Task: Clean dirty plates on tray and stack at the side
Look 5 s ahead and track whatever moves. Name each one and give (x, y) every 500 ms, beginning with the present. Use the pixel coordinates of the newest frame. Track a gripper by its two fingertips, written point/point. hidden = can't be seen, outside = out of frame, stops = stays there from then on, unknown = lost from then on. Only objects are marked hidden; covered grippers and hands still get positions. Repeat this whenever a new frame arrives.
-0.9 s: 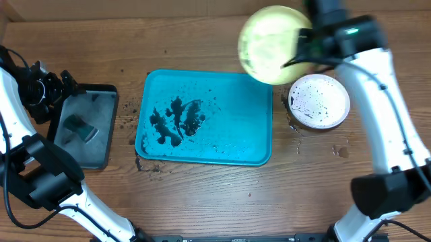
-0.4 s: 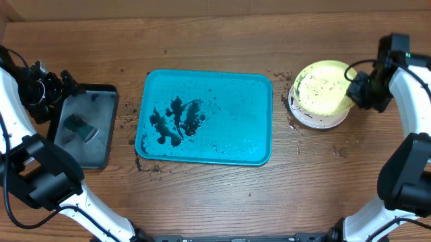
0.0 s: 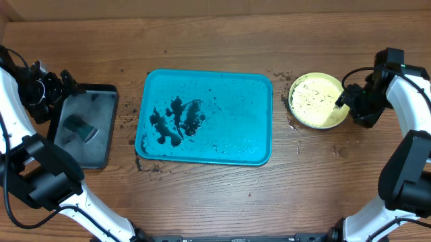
robot's right gripper: (335, 109)/(352, 122) (326, 114)/(347, 126) (312, 144)/(348, 159) (312, 143)/(348, 158) (310, 129)/(343, 137) (312, 148)/(345, 144) (301, 143)/(331, 134) (312, 137)/(346, 135) stops

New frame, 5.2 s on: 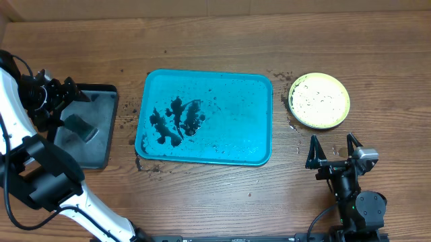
robot's left gripper: (66, 123)/(90, 101) (64, 133)/(93, 112) (127, 135)/(159, 134) (129, 141)/(163, 143) (123, 141)/(159, 143) (112, 144)/(148, 141) stops

